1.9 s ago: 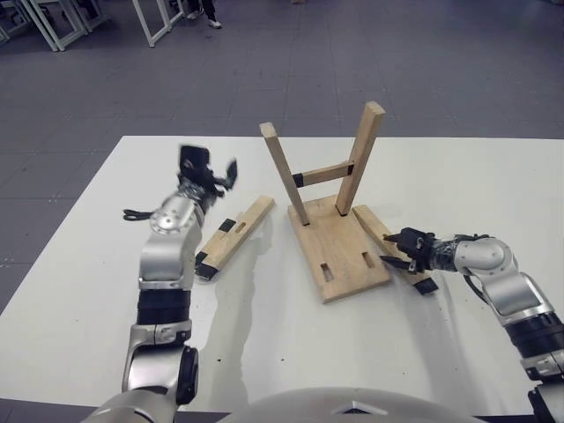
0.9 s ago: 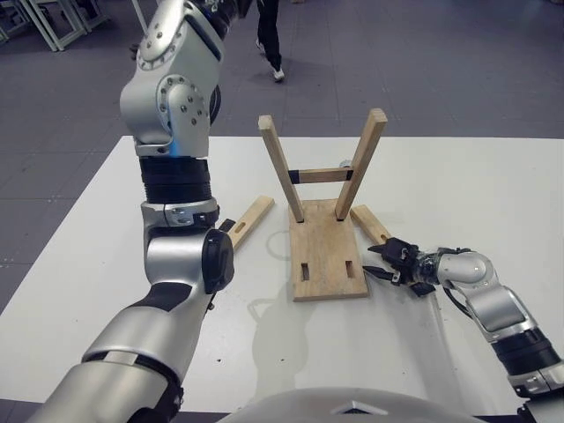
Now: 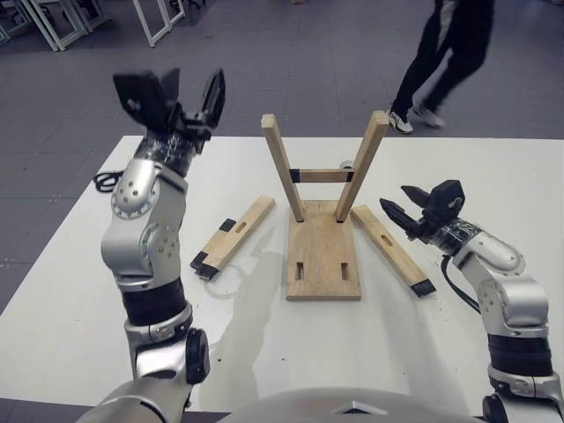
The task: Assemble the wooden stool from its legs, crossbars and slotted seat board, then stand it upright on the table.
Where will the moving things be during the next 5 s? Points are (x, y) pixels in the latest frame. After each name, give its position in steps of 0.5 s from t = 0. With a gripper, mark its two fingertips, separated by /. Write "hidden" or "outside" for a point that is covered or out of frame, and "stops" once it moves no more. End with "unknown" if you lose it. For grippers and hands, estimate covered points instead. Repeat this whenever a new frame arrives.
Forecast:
short wooden crossbar with black ends: (214, 242) (214, 242) (215, 244) (214, 243) (244, 146) (298, 140) (311, 146) (313, 146) (391, 175) (409, 192) (408, 204)
left gripper: (178, 68)/(221, 69) (176, 241)/(207, 252) (193, 249)/(219, 260) (203, 256)/(213, 260) (224, 167)/(238, 178) (273, 158)/(286, 173) (284, 162)/(297, 177) (283, 164)/(298, 181) (265, 205)/(280, 223) (261, 210)/(276, 228) (262, 204)/(278, 221)
right gripper: (380, 198)/(401, 186) (377, 214)/(398, 203) (376, 218)/(397, 206) (374, 217)/(395, 205) (348, 168)/(363, 167) (324, 110)/(345, 103) (317, 103)/(343, 93) (316, 111)/(335, 107) (395, 149)/(409, 148) (413, 170)/(425, 168) (410, 184)/(422, 182)

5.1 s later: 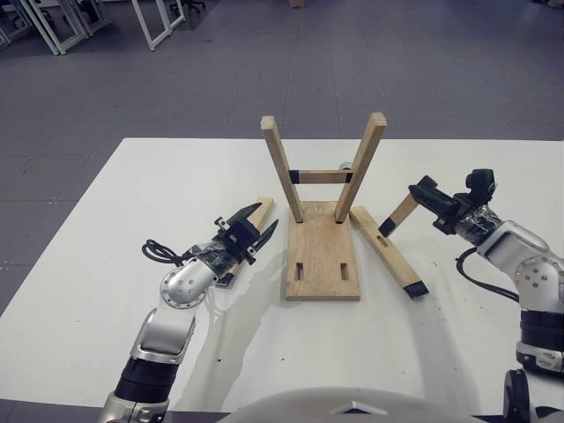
short wooden crossbar with black ends: (407, 206) (403, 218) (397, 219) (420, 220) (429, 217) (431, 213) (431, 213) (435, 214) (464, 165) (493, 116) (522, 67)
slotted wooden leg: (389, 251) (390, 251) (396, 248) (418, 249) (425, 246) (425, 246) (425, 246) (425, 246) (440, 200) (456, 154) (471, 108)
left gripper: (262, 203)/(279, 219) (262, 203)/(279, 219) (262, 203)/(279, 219) (262, 203)/(279, 220) (262, 202)/(278, 219) (261, 204)/(277, 219) (260, 204)/(276, 219) (258, 205)/(275, 221) (237, 178)/(256, 189) (216, 151)/(237, 157) (195, 123)/(218, 124)
right gripper: (409, 187)/(421, 185) (404, 199)/(415, 195) (395, 200)/(407, 190) (415, 200)/(427, 190) (427, 184)/(444, 175) (437, 130)/(463, 132) (423, 147)/(449, 149) (492, 83)/(523, 86) (482, 102)/(511, 107) (472, 122)/(498, 127) (462, 141)/(486, 147)

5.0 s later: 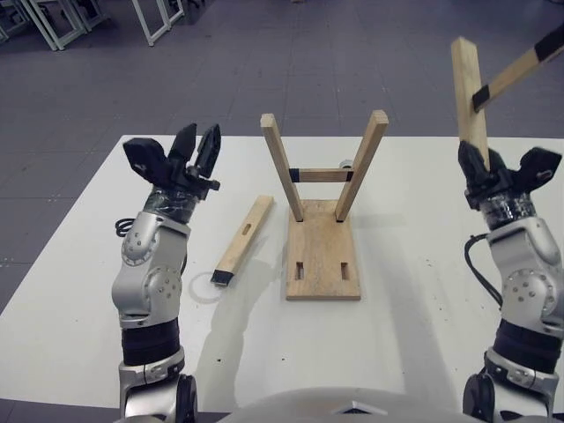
wooden stool seat with fitted legs: (323, 214) (323, 214) (323, 214) (323, 214) (323, 214) (323, 214) (323, 214) (323, 213) (321, 209) (316, 204) (312, 199)
short wooden crossbar with black ends: (522, 67) (431, 15) (343, 15) (337, 37) (308, 64) (297, 149) (324, 213) (326, 216) (331, 219) (338, 224) (345, 228)
slotted wooden leg: (471, 108) (379, 62) (291, 68) (270, 87) (251, 117) (240, 173) (274, 217) (277, 217) (283, 220) (291, 225) (299, 230)
left gripper: (195, 123)/(218, 124) (262, 90)/(278, 83) (313, 100)/(330, 93) (309, 101)/(323, 94) (289, 128)/(300, 127) (270, 186)/(279, 196) (287, 224)/(299, 241) (288, 223)/(300, 241) (292, 225)/(305, 244) (301, 229)/(312, 250) (309, 233)/(319, 255)
right gripper: (462, 141)/(486, 147) (395, 113)/(416, 116) (335, 130)/(351, 128) (335, 158)/(351, 155) (344, 186)/(356, 180) (359, 240)/(362, 228) (344, 280)/(351, 261) (342, 294)/(347, 270) (347, 286)/(353, 261) (352, 274)/(361, 254) (356, 262)/(368, 246)

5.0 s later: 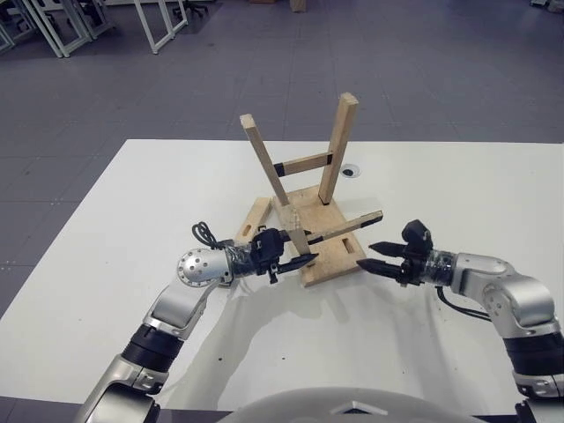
short wooden crossbar with black ends: (345, 228) (346, 226) (346, 226) (346, 226) (346, 226) (346, 226) (346, 226) (346, 226) (346, 226) (343, 225) (324, 225)
slotted wooden leg: (299, 230) (298, 229) (298, 229) (298, 229) (298, 229) (298, 229) (298, 229) (298, 229) (298, 229) (295, 227) (280, 217)
slotted wooden leg: (242, 241) (242, 240) (242, 240) (225, 211) (195, 163) (261, 117) (350, 72) (364, 89) (368, 91) (372, 101) (373, 136)
left gripper: (309, 233)/(319, 255) (306, 232)/(316, 262) (255, 231)/(276, 252) (210, 221)/(234, 229) (184, 194)/(206, 195) (229, 167)/(251, 170) (291, 139)/(316, 149) (295, 159)/(318, 172) (294, 156)/(314, 170) (281, 138)/(290, 156) (253, 157)/(269, 170)
right gripper: (356, 262)/(368, 246) (359, 256)/(371, 241) (362, 257)/(377, 243) (376, 237)/(391, 225) (394, 202)/(410, 194) (369, 158)/(372, 162) (333, 110)/(318, 130) (328, 105)/(304, 114) (317, 108)/(307, 113) (323, 117)/(314, 120) (328, 156)/(324, 154)

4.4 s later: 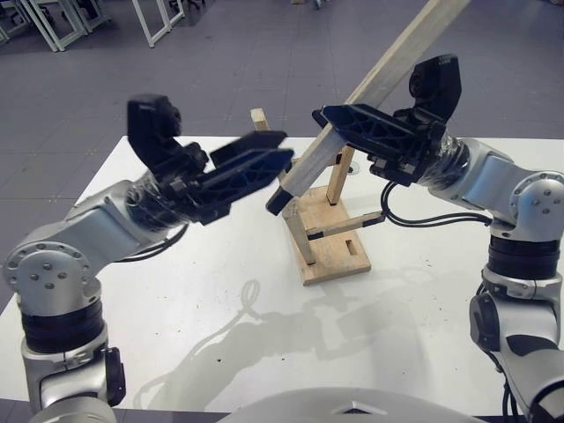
wooden stool seat with fitted legs: (318, 199) (321, 200) (323, 201) (325, 202) (325, 202) (325, 203) (328, 200) (331, 196) (334, 193) stops
short wooden crossbar with black ends: (346, 226) (328, 225) (309, 224) (290, 224) (290, 224) (293, 225) (299, 222) (306, 218) (312, 213) stops
slotted wooden leg: (298, 229) (283, 219) (267, 210) (252, 200) (252, 200) (253, 202) (259, 200) (265, 197) (272, 194) (273, 191) (273, 188)
slotted wooden leg: (372, 93) (373, 129) (374, 165) (375, 201) (354, 206) (357, 213) (358, 217) (358, 220) (358, 222) (354, 221) (349, 218)
left gripper: (286, 134)/(294, 153) (258, 153)/(273, 167) (230, 172)/(253, 180) (202, 190)/(232, 194) (203, 190)/(232, 193) (204, 191)/(233, 194) (176, 156)/(213, 162) (141, 111)/(186, 120) (106, 67)/(160, 79) (241, 108)/(274, 139) (313, 147)/(331, 185)
right gripper: (322, 109)/(312, 114) (327, 148)/(322, 147) (332, 187)/(333, 180) (337, 226)/(343, 213) (319, 228)/(326, 215) (322, 234)/(330, 221) (325, 236)/(335, 223) (326, 238)/(339, 223) (328, 239)/(344, 223) (324, 237)/(342, 221) (323, 236)/(342, 219)

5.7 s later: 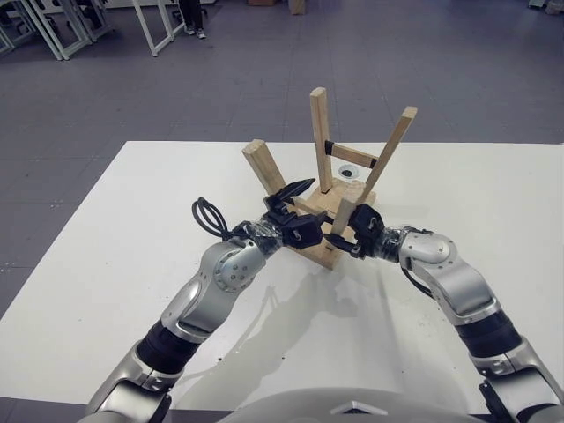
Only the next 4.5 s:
wooden stool seat with fitted legs: (338, 188) (367, 175) (375, 172) (375, 172) (375, 174) (376, 186) (367, 193) (359, 199) (353, 206) (352, 209)
short wooden crossbar with black ends: (315, 210) (333, 191) (345, 185) (345, 185) (338, 182) (311, 172) (304, 172) (297, 173) stops
slotted wooden leg: (274, 186) (304, 167) (316, 160) (316, 160) (313, 158) (303, 150) stops
slotted wooden leg: (345, 216) (368, 202) (380, 195) (380, 195) (368, 195) (319, 195) (302, 193) (284, 191) (272, 191) (271, 191)
left gripper: (316, 179)/(327, 211) (182, 9)/(245, 52) (186, 93)/(232, 116) (193, 102)/(237, 126) (194, 112)/(237, 134) (183, 120)/(226, 140) (220, 158)/(255, 177) (256, 195)/(284, 213) (260, 227)/(282, 244) (223, 189)/(242, 209)
right gripper: (323, 234)/(343, 217) (343, 220)/(362, 203) (361, 88)/(392, 57) (348, 112)/(374, 94) (389, 84)/(418, 69) (325, 218)/(340, 188) (344, 217)/(358, 190) (363, 215)/(377, 192) (377, 217)/(392, 196) (390, 218)/(403, 191)

